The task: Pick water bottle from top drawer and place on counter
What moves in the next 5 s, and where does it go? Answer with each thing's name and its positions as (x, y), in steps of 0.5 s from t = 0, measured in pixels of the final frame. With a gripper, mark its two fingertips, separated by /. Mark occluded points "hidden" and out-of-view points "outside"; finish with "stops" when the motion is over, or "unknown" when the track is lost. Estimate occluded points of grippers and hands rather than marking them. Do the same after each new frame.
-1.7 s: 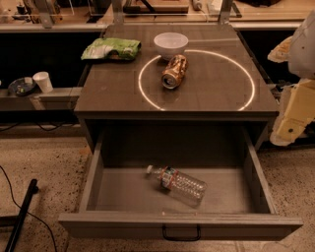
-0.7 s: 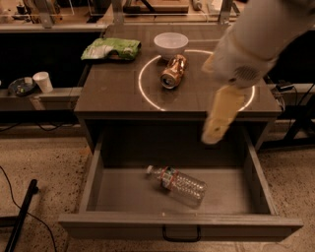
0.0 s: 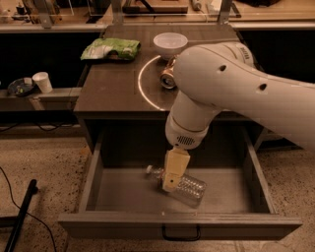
clear plastic water bottle: (178, 182) (178, 182) (178, 182) (178, 182) (178, 182) (178, 181) (178, 180) (181, 173) (190, 165) (196, 158) (199, 153)
robot gripper with yellow fingers: (169, 189)/(177, 129) (168, 189)/(177, 130) (165, 190)/(175, 137) (162, 193)/(173, 147) (163, 197)/(173, 155) (165, 197)/(174, 163) (167, 190)/(173, 172) (171, 184)/(177, 164) (178, 176)/(185, 154) (183, 170)/(190, 146) (186, 165)/(193, 140)

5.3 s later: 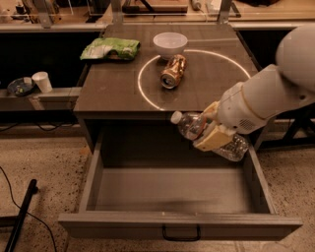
clear plastic water bottle: (211, 135) (230, 105) (238, 74) (236, 53) (234, 43) (230, 52) (225, 64) (228, 64) stops
robot gripper with yellow fingers: (196, 146)/(205, 122) (217, 116)/(224, 90) (228, 88)/(231, 62) (224, 64)/(233, 43) (221, 50)/(235, 34) (218, 54)/(231, 42) (215, 64)/(227, 53) (217, 65)/(229, 55) (215, 66)/(230, 54) (212, 72)/(235, 50) (225, 74)/(252, 38)

